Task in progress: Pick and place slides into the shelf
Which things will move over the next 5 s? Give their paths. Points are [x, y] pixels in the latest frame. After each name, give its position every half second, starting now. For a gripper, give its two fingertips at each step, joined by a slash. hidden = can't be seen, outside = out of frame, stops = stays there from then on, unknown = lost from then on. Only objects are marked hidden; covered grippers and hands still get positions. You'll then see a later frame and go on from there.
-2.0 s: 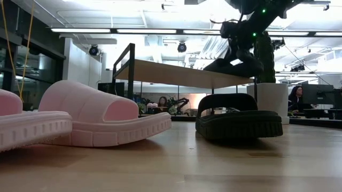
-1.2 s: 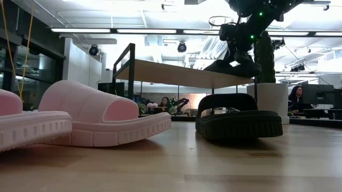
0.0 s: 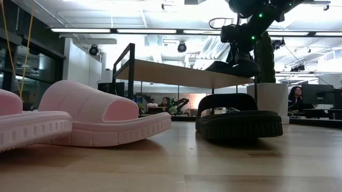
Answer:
robot's right gripper: [227, 66]/[226, 62] [226, 65]/[225, 59] [223, 51]/[223, 46] [223, 41]/[221, 37] [228, 26]/[225, 25] [226, 31]/[221, 30] [230, 26]/[225, 24] [223, 26]/[217, 22] [223, 45]/[219, 38] [229, 49]/[225, 42] [230, 75]/[226, 64]

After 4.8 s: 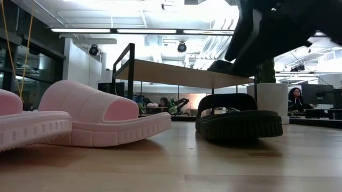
black slide sandal: [237, 118] [237, 118] [237, 118] [237, 118] [237, 118] [237, 116] [237, 115] [241, 107] [260, 64] [274, 40] [279, 26]
robot's right gripper: [231, 71]/[226, 60] [223, 75]/[219, 64] [228, 93]/[225, 81] [226, 94]/[224, 81] [223, 101]/[222, 90] [224, 100]/[223, 95] [223, 97]/[223, 97] [225, 90]/[225, 90] [233, 57]/[233, 57] [244, 36]/[244, 36] [254, 12]/[254, 12]

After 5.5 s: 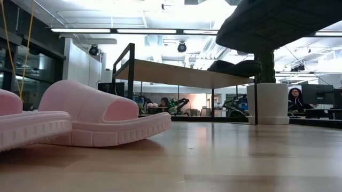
black slide sandal: [282, 15] [289, 15] [285, 5] [268, 3] [248, 3] [225, 14] [208, 25] [198, 36] [204, 55] [208, 58] [210, 58]
robot's right gripper: [264, 2]/[264, 2] outside outside outside outside [217, 14]/[217, 14] [202, 27]/[202, 27] [190, 35]/[190, 35] [195, 54]/[195, 54] [198, 53]/[198, 53] [202, 57]/[202, 57]

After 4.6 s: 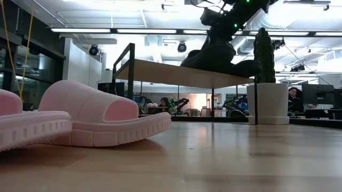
black slide sandal: [208, 58] [210, 58] [211, 59] [215, 60] [217, 62] [219, 63] stops
robot's right gripper: [199, 55]/[199, 55] [202, 58]/[202, 58] [202, 60]/[202, 60] [208, 64]/[208, 63] [214, 67]/[212, 63] [209, 55]/[208, 50] [210, 46]/[209, 42] [206, 42]/[205, 41] [200, 28]/[199, 29] [202, 15]/[199, 20] [205, 11]/[201, 19]

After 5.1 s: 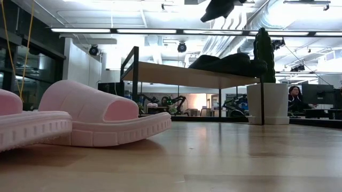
robot's left gripper: outside outside [101, 5]/[101, 5] [72, 22]/[72, 22] [62, 61]/[62, 61] [49, 71]/[49, 71] [45, 70]/[45, 69] [60, 83]/[56, 63] [69, 77]/[65, 52] [70, 101]/[67, 75] [83, 92]/[81, 63]
robot's right gripper: [206, 13]/[202, 20] [206, 9]/[200, 18] [211, 5]/[204, 11] [209, 7]/[203, 12] [209, 7]/[203, 12] [209, 7]/[203, 12] [208, 6]/[203, 12] stops

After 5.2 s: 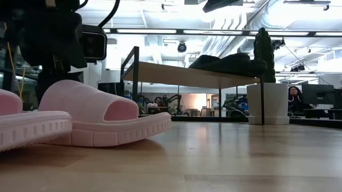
pink slide sandal: [90, 118] [90, 117] [90, 116] [90, 116] [90, 117] [98, 86] [118, 49] [132, 18] [123, 12] [114, 5] [107, 0]
robot's left gripper: [83, 92]/[81, 63] [82, 81]/[82, 77] [82, 84]/[81, 74] [82, 82]/[82, 75] [82, 80]/[82, 77] [89, 46]/[89, 42] [103, 4]/outside outside outside outside outside
robot's right gripper: [208, 5]/[203, 11] [208, 5]/[203, 11] [208, 5]/[203, 11] [207, 5]/[203, 12] [207, 5]/[203, 12] [205, 3]/[201, 9] outside outside outside outside outside

